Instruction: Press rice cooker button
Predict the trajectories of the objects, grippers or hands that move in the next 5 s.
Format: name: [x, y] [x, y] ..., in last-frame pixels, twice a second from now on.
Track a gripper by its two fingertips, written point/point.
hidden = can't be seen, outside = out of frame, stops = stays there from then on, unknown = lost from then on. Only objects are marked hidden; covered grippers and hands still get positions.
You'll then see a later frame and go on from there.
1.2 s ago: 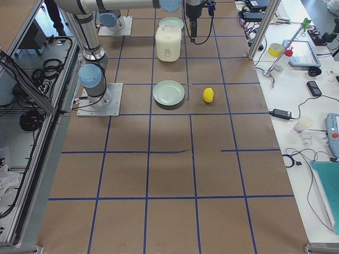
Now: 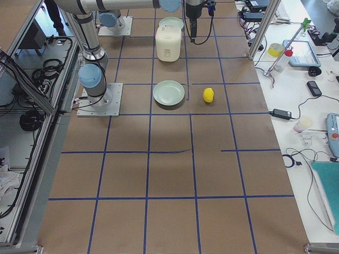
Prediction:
white rice cooker lid: [168, 33] [168, 33] [168, 33] [168, 33] [168, 33] [168, 33] [168, 33] [168, 31] [168, 28] [168, 24] [169, 20]
black robot gripper: [194, 38]/[194, 37] [195, 38]/[195, 37] [193, 33]/[193, 32] [184, 31]/[184, 30] [177, 31]/[177, 30] [173, 34]/[173, 33] [170, 37]/[170, 36] [171, 36]/[171, 35] [175, 33]/[175, 32] [179, 30]/[179, 29] [187, 33]/[187, 32]

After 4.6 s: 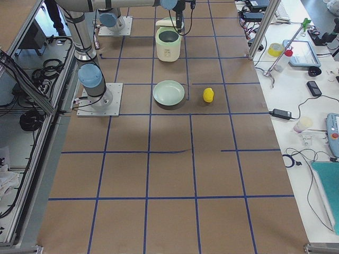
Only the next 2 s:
white rice cooker lid: [168, 24] [169, 19] [169, 15] stops
black robot gripper: [179, 30]/[179, 29] [188, 33]/[188, 32] [197, 36]/[197, 35] [197, 38]/[197, 37] [198, 40]/[198, 39]

